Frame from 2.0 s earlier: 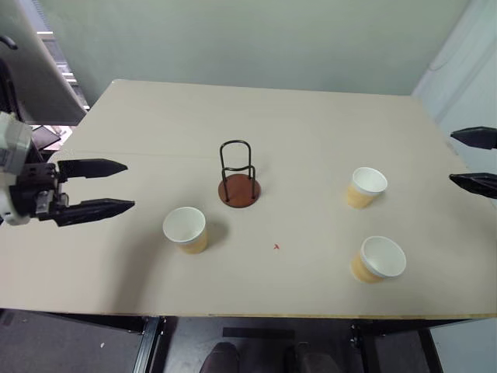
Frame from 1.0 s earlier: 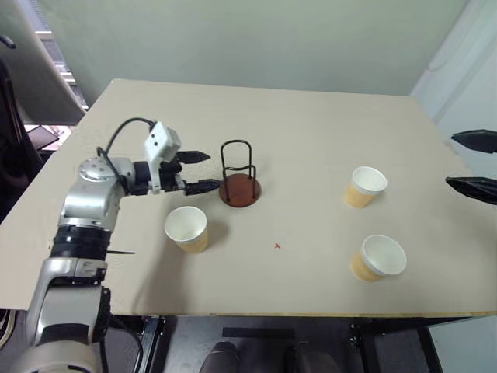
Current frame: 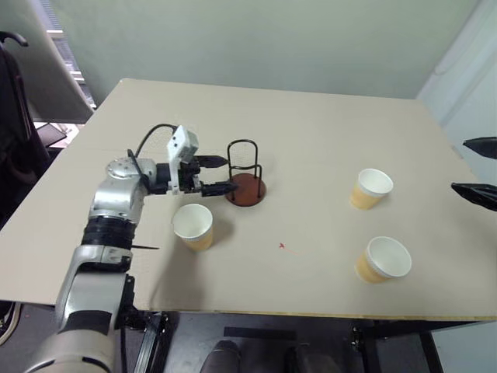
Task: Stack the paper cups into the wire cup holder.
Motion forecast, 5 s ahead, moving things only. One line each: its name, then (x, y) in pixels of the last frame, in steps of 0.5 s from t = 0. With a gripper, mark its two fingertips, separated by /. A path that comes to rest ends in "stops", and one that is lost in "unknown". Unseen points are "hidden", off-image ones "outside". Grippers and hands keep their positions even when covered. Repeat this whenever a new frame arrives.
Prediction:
wire cup holder with wooden base: (245, 176) (245, 176) (260, 197) (282, 227) (284, 242) (285, 253) (284, 252) (282, 253) stops
yellow paper cup: (384, 260) (384, 260) (383, 259) (381, 258) (381, 258) (381, 258) (381, 258) (379, 258) (379, 258) (372, 256) (343, 242)
yellow paper cup: (372, 189) (372, 189) (371, 189) (369, 189) (368, 188) (367, 188) (367, 188) (365, 188) stops
yellow paper cup: (194, 227) (194, 227) (194, 228) (193, 228) (192, 229) (192, 229) (192, 229) (189, 230) (189, 230) (187, 232) (185, 232)
left gripper: (228, 162)/(238, 186) (243, 169)/(245, 179) (258, 192)/(258, 196) (280, 222)/(280, 227) (282, 237)/(283, 242) (284, 249)/(285, 254) (273, 243)/(275, 277) (240, 207)/(245, 248) (215, 205)/(216, 254) (210, 206)/(214, 254) (211, 208)/(215, 256)
right gripper: (463, 144)/(450, 185) (462, 146)/(449, 187) (455, 149)/(443, 190) (445, 153)/(434, 194) (429, 167)/(422, 210) (414, 181)/(413, 225) (407, 185)/(408, 230) (391, 223)/(399, 269) (380, 254)/(390, 295) (372, 260)/(374, 281) (351, 244)/(347, 265)

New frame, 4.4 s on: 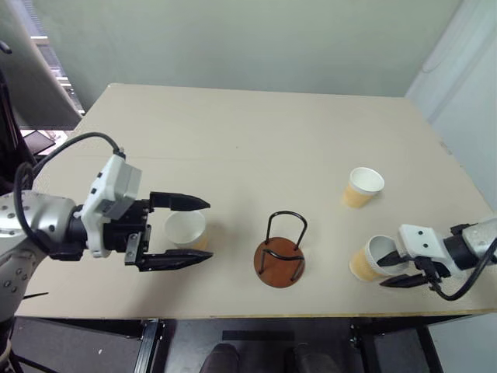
yellow paper cup: (377, 259) (349, 245) (320, 231) (301, 223) (287, 236) (276, 246) (276, 246) (276, 246) (276, 246) (279, 243) (281, 242)
yellow paper cup: (363, 187) (362, 187) (360, 186) (360, 186) (358, 186) (357, 186) (333, 197) (310, 207) (290, 219) (283, 232) (282, 238)
left gripper: (210, 206)/(214, 254) (211, 207)/(214, 255) (211, 209)/(215, 257) (211, 209)/(216, 257) (211, 208)/(216, 256) (210, 207)/(217, 255) (211, 209)/(217, 256) (212, 210)/(217, 258) (213, 211)/(217, 259) (211, 215)/(216, 261) (185, 219)/(191, 260)
right gripper: (377, 263)/(379, 284) (355, 247)/(352, 268) (334, 231)/(326, 252) (320, 220)/(308, 242) (340, 195)/(335, 223) (354, 179)/(356, 211) (338, 192)/(337, 218) (321, 204)/(318, 226) (306, 220)/(302, 236) (292, 215)/(309, 251) (339, 168)/(360, 216)

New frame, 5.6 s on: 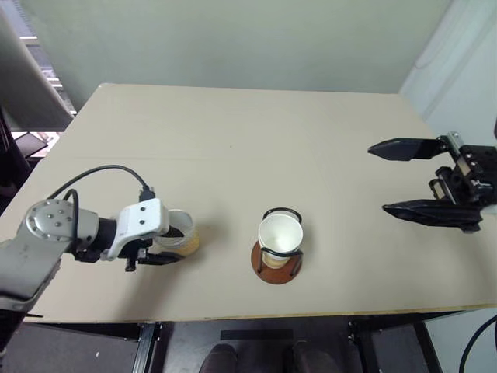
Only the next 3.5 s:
yellow paper cup: (176, 233) (188, 227) (271, 173) (280, 207) (285, 219) (290, 231) (286, 233) (286, 233)
left gripper: (184, 235)/(185, 257) (192, 228)/(200, 237) (264, 175)/(276, 194) (278, 213)/(281, 227) (289, 212)/(278, 239) (299, 210)/(274, 251) (245, 185)/(236, 229) (156, 190)/(160, 228)
right gripper: (367, 151)/(382, 207) (372, 147)/(387, 203) (377, 152)/(388, 207) (387, 156)/(391, 211) (385, 159)/(389, 214) (384, 163)/(386, 216) (380, 169)/(383, 218) (395, 165)/(396, 206)

